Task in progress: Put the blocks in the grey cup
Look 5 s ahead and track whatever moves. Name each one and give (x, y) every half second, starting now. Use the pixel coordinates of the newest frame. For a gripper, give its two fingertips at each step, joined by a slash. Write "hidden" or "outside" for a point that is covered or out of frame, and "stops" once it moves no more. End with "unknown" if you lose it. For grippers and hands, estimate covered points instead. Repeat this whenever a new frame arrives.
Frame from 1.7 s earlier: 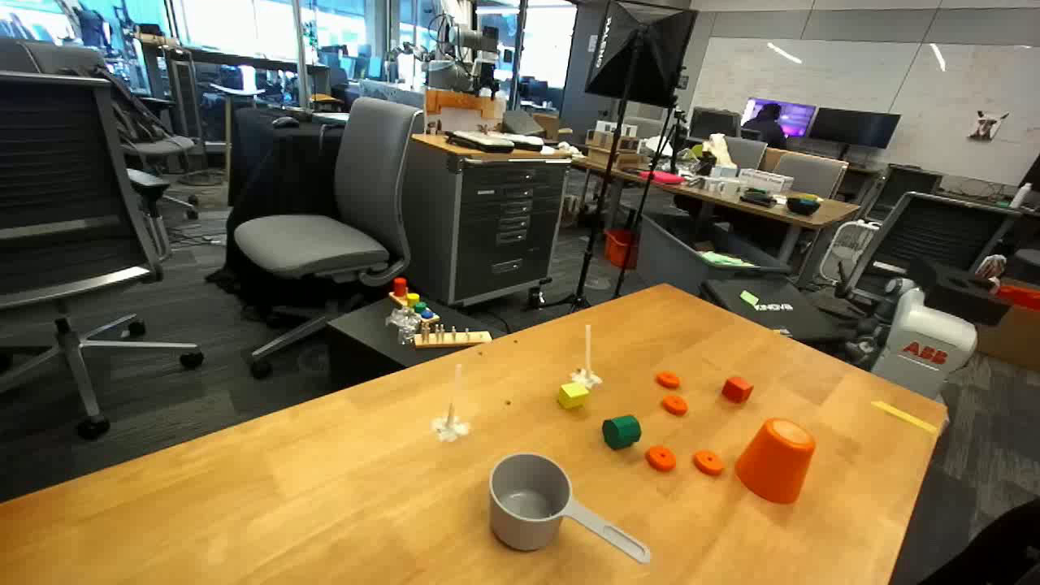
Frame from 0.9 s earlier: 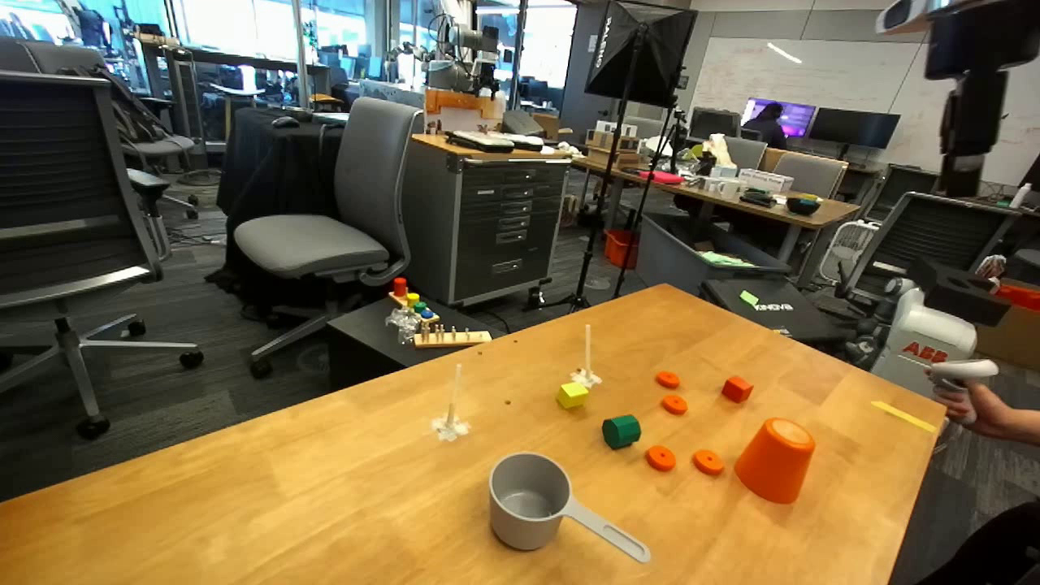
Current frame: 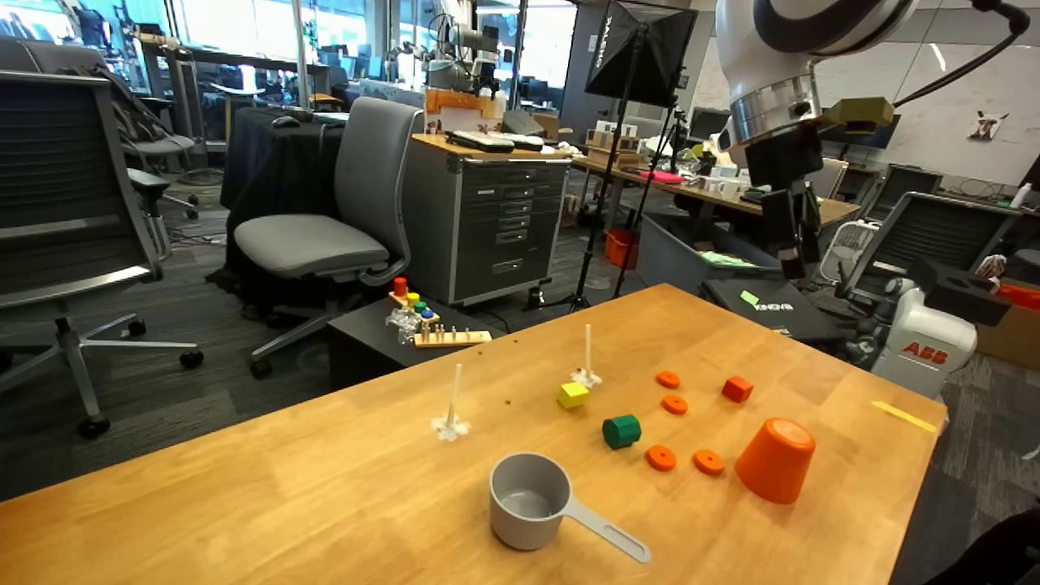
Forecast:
gripper: (811, 263)/(797, 279) (734, 309)/(711, 331) (696, 367)/(673, 398) (653, 372)/(624, 400) (613, 417)/(577, 445) (616, 408)/(577, 431) (651, 424)/(609, 445) (674, 419)/(632, 438) (665, 419)/(625, 441) (652, 440)/(632, 453) (646, 429)/(617, 450)

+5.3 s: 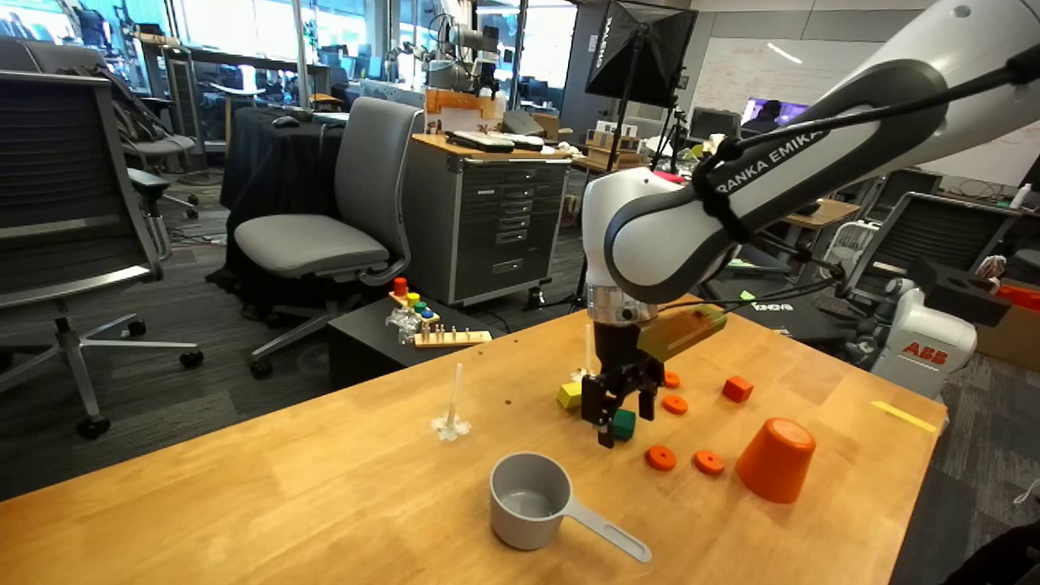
green cylinder block: (619, 424) (619, 426) (619, 424) (617, 421) (614, 422) (610, 421) (600, 421) (577, 399) (548, 418) (539, 472) (525, 496)
gripper: (646, 419)/(608, 446) (669, 398)/(639, 433) (672, 389)/(653, 436) (633, 386)/(614, 430) (611, 412)/(599, 431) (606, 411)/(593, 427) (596, 414)/(582, 427) (569, 388)/(553, 400) (538, 401)/(520, 416) (517, 441)/(495, 467) (550, 400)/(514, 441)

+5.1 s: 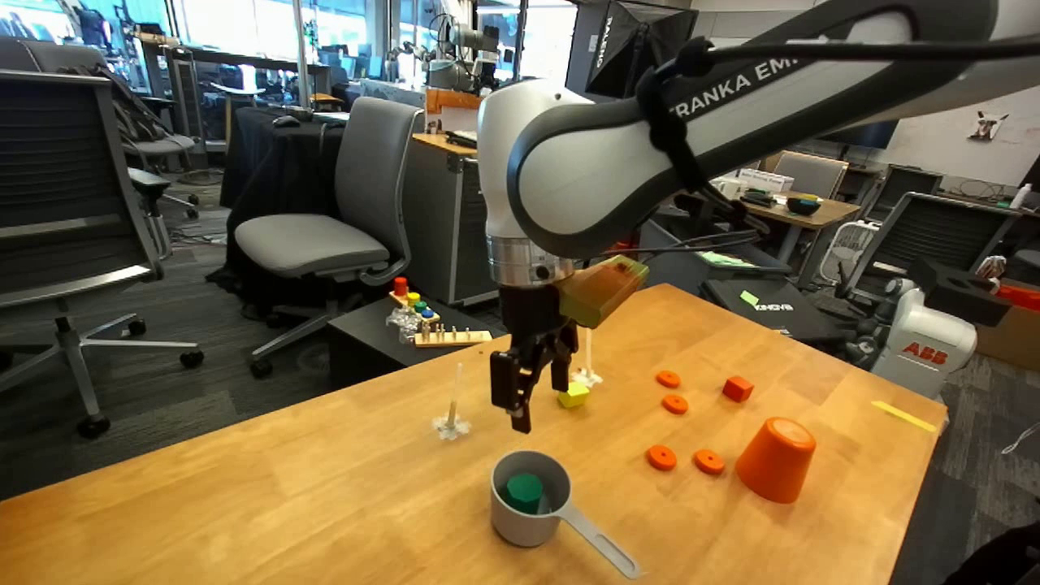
yellow cube block: (572, 395) (572, 395) (572, 395) (572, 395) (572, 395) (572, 395) (565, 395) (529, 406) (488, 419) (477, 437) (502, 461)
gripper: (558, 391)/(522, 430) (618, 355)/(585, 387) (610, 351)/(567, 371) (599, 355)/(555, 373) (588, 381)/(542, 397) (585, 384)/(546, 396) (572, 387)/(552, 391) (527, 386)/(505, 388) (478, 397)/(452, 397) (488, 440)/(460, 441) (507, 436)/(478, 439)

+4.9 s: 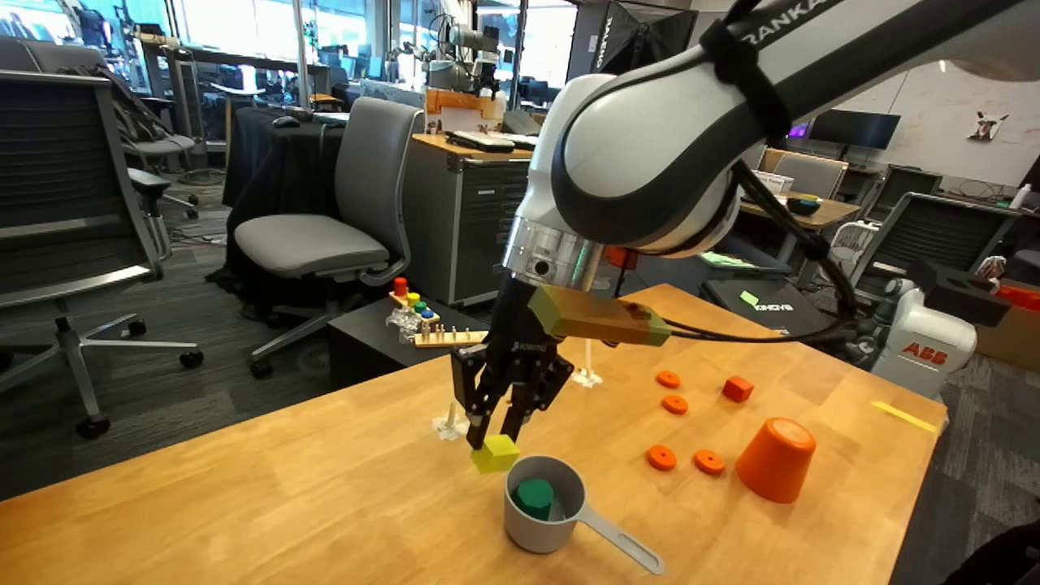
yellow cube block: (494, 453) (525, 481) (552, 505) stops
red cube block: (736, 388) (736, 388) (736, 388) (736, 388) (736, 388) (736, 388) (736, 388) (736, 388) (736, 388) (727, 386) (676, 367)
gripper: (503, 442)/(474, 445) (538, 438)/(509, 442) (600, 428)/(552, 434) (659, 392)/(604, 396) (713, 346)/(661, 344) (715, 376)/(664, 377) (735, 370)/(686, 375) (759, 362)/(709, 367) (757, 390)/(710, 394) (741, 388)/(715, 390) (685, 374)/(659, 373)

